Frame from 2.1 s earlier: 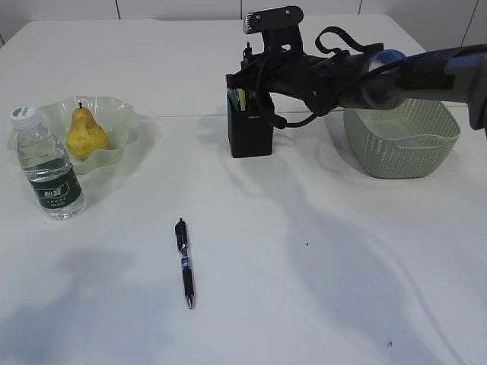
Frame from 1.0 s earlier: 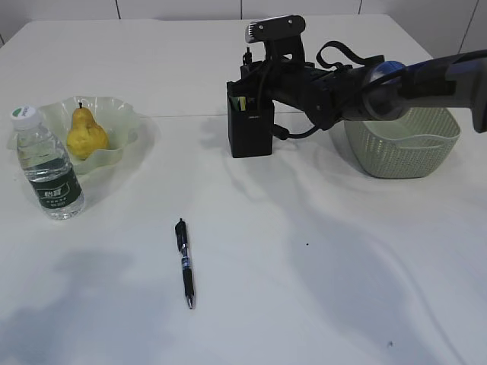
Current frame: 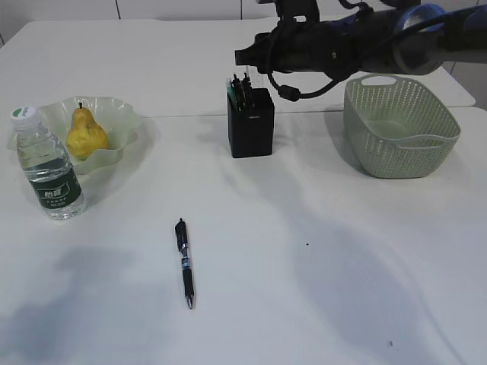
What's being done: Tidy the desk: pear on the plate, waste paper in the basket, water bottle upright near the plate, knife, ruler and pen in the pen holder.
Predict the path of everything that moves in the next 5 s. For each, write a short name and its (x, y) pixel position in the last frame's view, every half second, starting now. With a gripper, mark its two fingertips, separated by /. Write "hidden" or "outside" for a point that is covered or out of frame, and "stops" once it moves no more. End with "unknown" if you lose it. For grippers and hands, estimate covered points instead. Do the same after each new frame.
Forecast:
robot's right gripper: (256, 54)/(273, 52) (245, 63)/(263, 60) (233, 100)/(254, 98) (207, 159)/(229, 157) (174, 213)/(199, 213) (158, 243)/(181, 241) (164, 209)/(187, 206) (172, 235)/(194, 231) (166, 233)/(194, 229) (168, 242)/(196, 238) (169, 248)/(197, 243)

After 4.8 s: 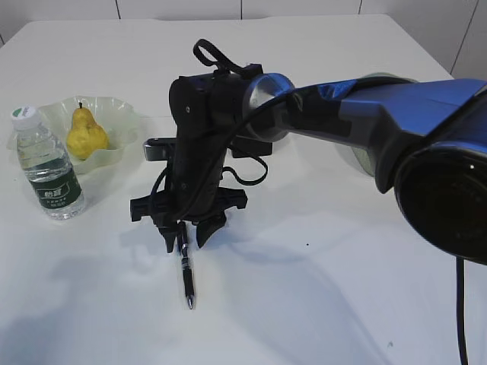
black ballpoint pen: (185, 263) (185, 263) (185, 263) (188, 262) (193, 260) (200, 259) (201, 259) (203, 252) (181, 217) (175, 177) (175, 130)
robot's right gripper: (169, 246)/(197, 242) (169, 253)/(197, 248) (173, 254)/(201, 249) (180, 254)/(208, 248) (184, 252)/(211, 246) (189, 251)/(207, 247) (192, 252)/(203, 249) (196, 244)/(203, 242) (175, 208)/(182, 207) (164, 169)/(171, 168) (169, 118)/(177, 116)

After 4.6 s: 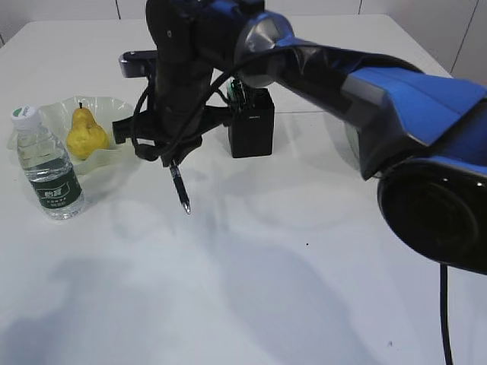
black ballpoint pen: (174, 169) (175, 120) (176, 71) (177, 22) (198, 12) (221, 5) (226, 3) (229, 11) (242, 33) (254, 42) (256, 53)
robot's right gripper: (169, 157)/(176, 156) (169, 111)/(177, 109) (162, 60)/(170, 58) outside outside outside outside outside (239, 14)/(245, 13) (253, 20)/(259, 19) (255, 36)/(260, 35)

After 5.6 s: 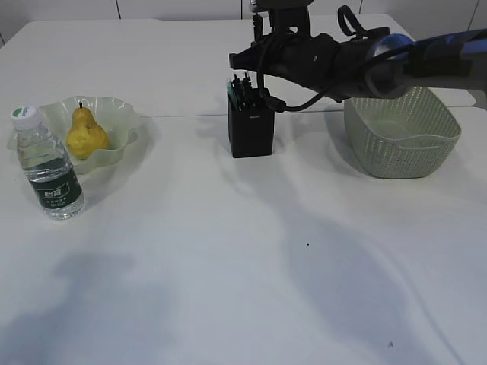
black ballpoint pen: (258, 67) (256, 78) (255, 89) (252, 100) (248, 111) stops
robot's right gripper: (259, 50)/(265, 49) (259, 57)/(264, 56) (258, 66)/(263, 65) (249, 78)/(264, 76) (233, 73)/(249, 72) (243, 89)/(258, 86) (286, 115)/(301, 108) (293, 77)/(310, 71) (306, 70)/(325, 64) (354, 67)/(376, 56) (426, 68)/(453, 55)

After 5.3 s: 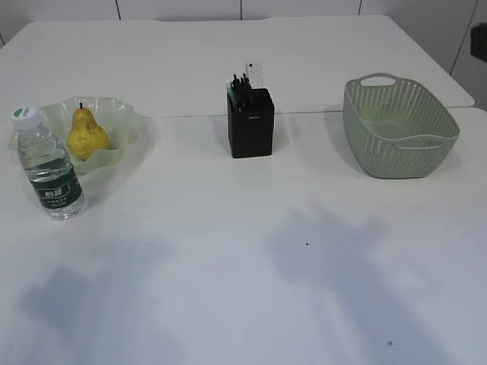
robot's right gripper: (479, 46)/outside outside outside outside outside outside outside outside outside outside outside

